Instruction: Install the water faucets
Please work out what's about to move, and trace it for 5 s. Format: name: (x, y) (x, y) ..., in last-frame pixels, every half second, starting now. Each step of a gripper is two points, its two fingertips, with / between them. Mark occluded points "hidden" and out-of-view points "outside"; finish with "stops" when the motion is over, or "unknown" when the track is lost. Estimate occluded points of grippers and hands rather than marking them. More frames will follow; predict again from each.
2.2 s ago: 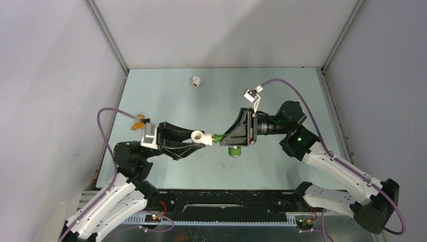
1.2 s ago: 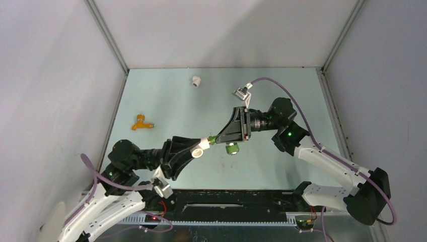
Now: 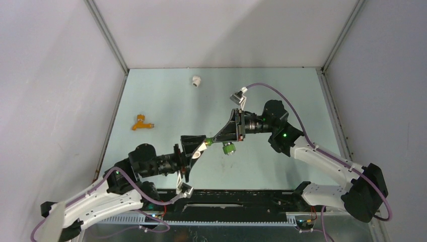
green faucet: (224, 142) (236, 139) (250, 138) (256, 142) (253, 144) (251, 140) (250, 137) (251, 136) (251, 134) (247, 135) (239, 140)
white elbow pipe fitting: (199, 150) (210, 144) (225, 140) (231, 144) (227, 146) (225, 142) (224, 139) (225, 135) (226, 132) (222, 132) (213, 136)
robot's left gripper: (207, 137)/(204, 150) (200, 134)/(203, 153) (190, 128)/(205, 144) (198, 133)/(212, 130) (223, 139)/(221, 126) (232, 139)/(225, 127) (232, 139)/(227, 131) (230, 141)/(225, 134) (231, 139)/(230, 135) (224, 136)/(225, 138) (212, 134)/(215, 142)
robot's right gripper: (212, 139)/(212, 139) (223, 134)/(224, 134) (243, 132)/(243, 132) (245, 138)/(246, 138) (239, 140)/(240, 140) (238, 135)/(238, 135) (239, 133)/(239, 132) (240, 130)/(240, 130) (241, 128)/(241, 128) (237, 129)/(237, 129) (229, 136)/(228, 136)

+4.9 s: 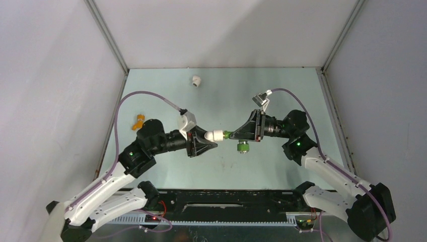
green faucet: (240, 139) (235, 143) (236, 145) (237, 143) (241, 140) (254, 138) (254, 140) (252, 140) (251, 140) (250, 140) (248, 140)
white elbow pipe fitting: (214, 136) (210, 138) (211, 142) (212, 141) (216, 136) (229, 133) (229, 135) (228, 136) (226, 136) (226, 137) (223, 137)
robot's left gripper: (214, 136)/(217, 142) (207, 128)/(208, 136) (207, 129)/(205, 133) (206, 129)/(202, 134) (196, 123)/(194, 137) (182, 120)/(200, 136) (199, 133)/(211, 132) (215, 134)/(220, 130) (223, 133)/(224, 130) (225, 134)/(227, 133) (220, 132)/(223, 136)
robot's right gripper: (230, 135)/(229, 135) (225, 139)/(224, 139) (225, 142)/(225, 142) (226, 139)/(226, 139) (231, 135)/(231, 136) (244, 134)/(244, 134) (244, 135)/(245, 135) (243, 136)/(243, 136) (241, 136)/(241, 136) (240, 136)/(240, 136) (237, 136)/(237, 137)

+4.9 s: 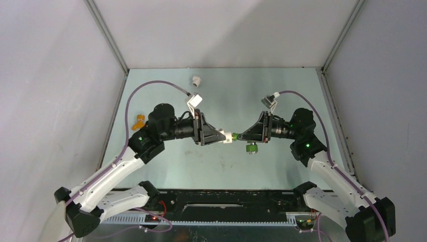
robot's left gripper: (222, 133)/(225, 136) (218, 132)/(221, 140) (218, 131)/(220, 140) (218, 134)/(219, 140) (210, 123)/(216, 139) (190, 123)/(203, 141) (187, 127)/(204, 130) (211, 133)/(213, 124) (226, 142)/(221, 130) (228, 142)/(226, 136) (225, 138)/(226, 137)
robot's right gripper: (238, 137)/(238, 137) (235, 137)/(234, 137) (234, 136)/(233, 137) (234, 136)/(233, 136) (234, 137)/(234, 137) (245, 134)/(245, 134) (246, 136)/(246, 136) (245, 137)/(245, 137) (241, 137)/(242, 137) stops

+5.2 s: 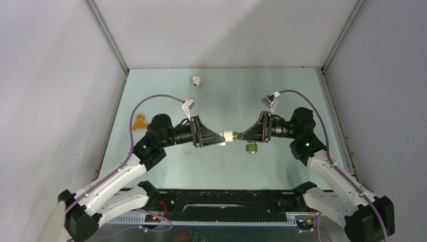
green faucet: (249, 140) (242, 139) (236, 142) (235, 140) (234, 141) (233, 142) (243, 142) (249, 143) stops
white elbow pipe fitting: (225, 137) (218, 136) (212, 137) (212, 134) (210, 135) (208, 136) (218, 138) (224, 139) (224, 140) stops
robot's left gripper: (223, 138)/(224, 138) (214, 134)/(217, 138) (208, 132)/(210, 139) (207, 128)/(209, 134) (207, 128)/(207, 132) (201, 121)/(203, 133) (184, 118)/(197, 136) (191, 127)/(208, 137) (209, 128)/(212, 129) (220, 136)/(221, 136) (223, 135)/(224, 138)
robot's right gripper: (238, 137)/(238, 136) (232, 137)/(232, 137) (226, 139)/(226, 140) (225, 137)/(225, 137) (222, 137)/(222, 137) (222, 140)/(221, 141) (232, 139)/(232, 140) (238, 140)/(238, 140) stops

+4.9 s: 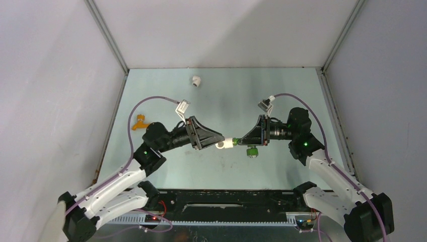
robot's left gripper: (222, 135)/(224, 137) (226, 143)/(227, 146) (227, 148)/(228, 150) (224, 148)/(227, 151) (216, 139)/(221, 144) (213, 138)/(218, 139) (214, 139)/(218, 136) (221, 140)/(219, 133) (225, 138)/(222, 132) (224, 135)/(224, 133) (221, 135)/(224, 135)
robot's right gripper: (238, 141)/(238, 142) (238, 141)/(238, 141) (238, 141)/(238, 141) (238, 140)/(238, 140) (238, 140)/(238, 140) (238, 140)/(238, 141) (239, 138)/(239, 137) (242, 136)/(242, 132) (239, 140)/(239, 137) (237, 144)/(238, 141) (233, 144)/(234, 142)

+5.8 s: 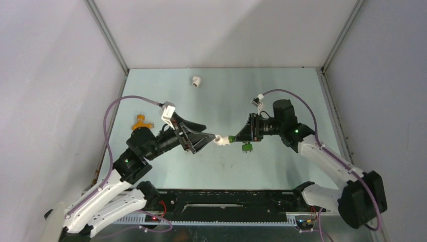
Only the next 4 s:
green faucet: (244, 141) (250, 148) (254, 149) stops
white elbow pipe fitting: (222, 140) (231, 148) (237, 150) stops
robot's left gripper: (206, 126)/(215, 134) (191, 131)/(207, 136) (186, 138)/(204, 140) (184, 111)/(202, 110) (184, 82)/(201, 82) (190, 84)/(202, 82) (193, 84)/(203, 80) (194, 82)/(201, 78) (200, 79)/(201, 78)
robot's right gripper: (234, 139)/(235, 139) (243, 150)/(245, 151) (251, 140)/(266, 143) (264, 129)/(281, 131) (263, 128)/(279, 131) (262, 124)/(276, 129) (262, 122)/(276, 127) stops

